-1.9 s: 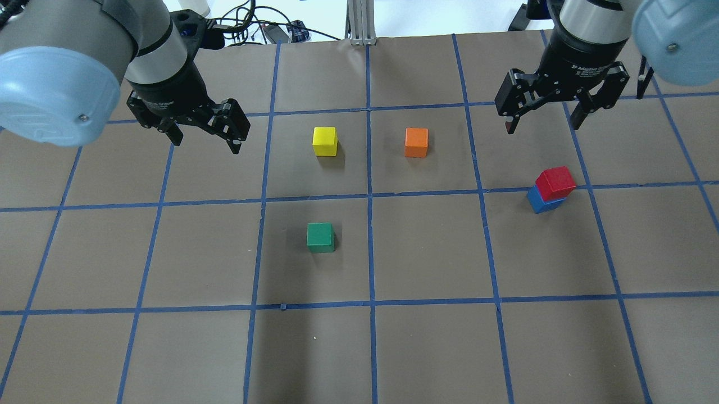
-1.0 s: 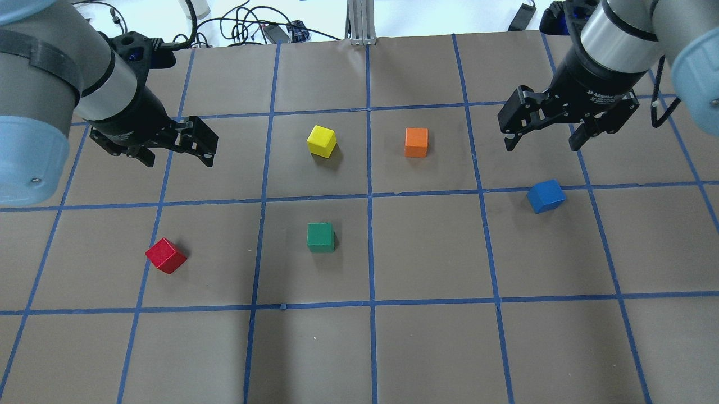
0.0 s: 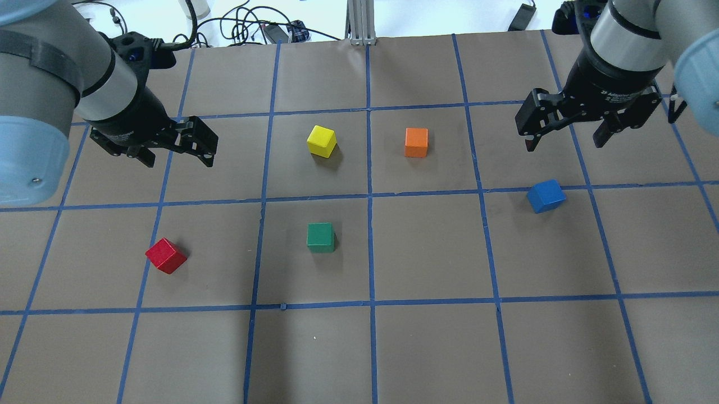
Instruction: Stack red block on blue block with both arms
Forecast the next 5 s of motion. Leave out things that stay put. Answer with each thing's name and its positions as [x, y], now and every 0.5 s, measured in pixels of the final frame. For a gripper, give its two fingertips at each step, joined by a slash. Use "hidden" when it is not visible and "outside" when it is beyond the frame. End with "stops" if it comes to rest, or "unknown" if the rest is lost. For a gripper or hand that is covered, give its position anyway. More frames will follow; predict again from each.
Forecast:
red block: [166, 256] [166, 256] [166, 256] [166, 256] [166, 256] [166, 256] [167, 257] [169, 260] [170, 253] [209, 219] [263, 172]
robot's left gripper: [156, 162]/[210, 162] [165, 184]/[215, 192] [173, 204]/[215, 219] [154, 224]/[191, 243] [145, 240]/[180, 257] [140, 246]/[175, 263] [150, 247]/[184, 263] [155, 248]/[184, 263] [160, 244]/[179, 253] [197, 211]/[219, 217] [250, 164]/[274, 165]

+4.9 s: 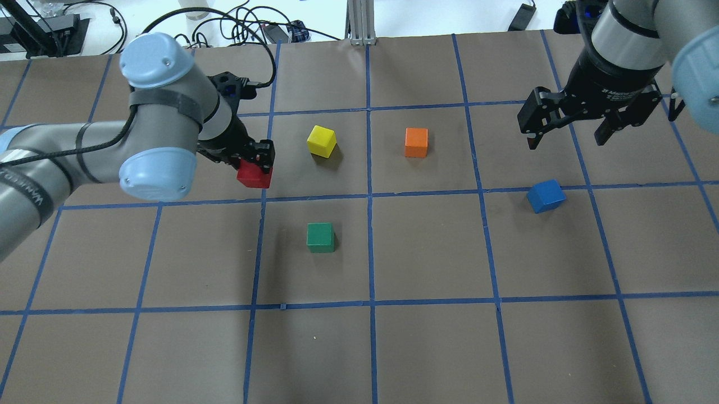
red block: [255, 173] [324, 161] [346, 167] [362, 176] stops
robot's left gripper: [242, 168]/[266, 169] [315, 155]/[338, 152] [351, 167]/[373, 164] [344, 168]/[381, 165] [315, 136]/[356, 135] [240, 119]/[285, 124] [144, 108]/[199, 110] [136, 112]/[193, 114] [145, 116]/[202, 117] [150, 122]/[208, 122] [151, 122]/[208, 123]
robot's right gripper: [533, 144]/[595, 141] [532, 142]/[593, 138] [531, 143]/[592, 140] [528, 148]/[587, 145] [523, 138]/[580, 135] [477, 120]/[528, 113] [401, 122]/[446, 112] [361, 144]/[401, 134] [348, 162]/[386, 153] [342, 177]/[379, 169] [347, 180]/[375, 174]

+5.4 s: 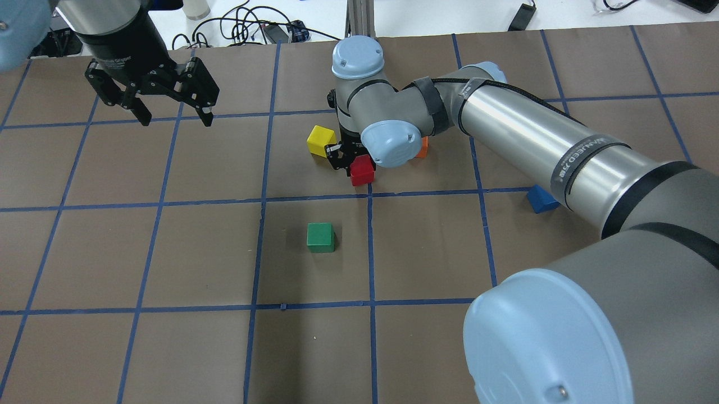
red block: [362, 169] [410, 141] [492, 126] [551, 135] [564, 152] [562, 168] [559, 176] [558, 180] stops
robot's right gripper: [351, 173]/[373, 168] [398, 142]/[424, 140] [481, 123]/[510, 121] [538, 137]/[565, 131] [556, 154]/[580, 148] [550, 172]/[573, 165] [547, 179]/[570, 172] [547, 183]/[569, 177] stops

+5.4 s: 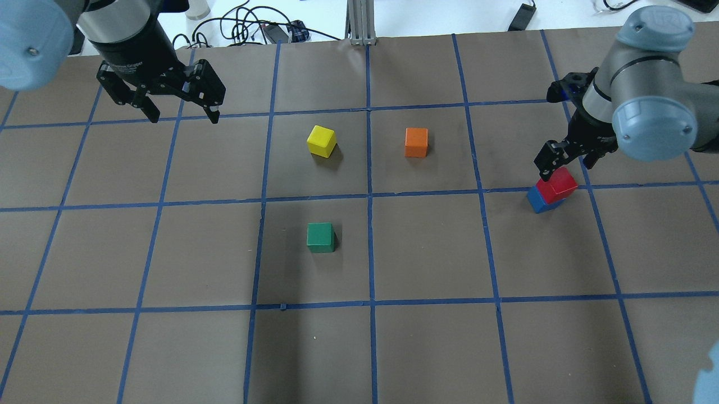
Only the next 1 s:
robot's right gripper: [545, 178]/[585, 167] [552, 149]/[600, 142] [498, 129]/[553, 124]

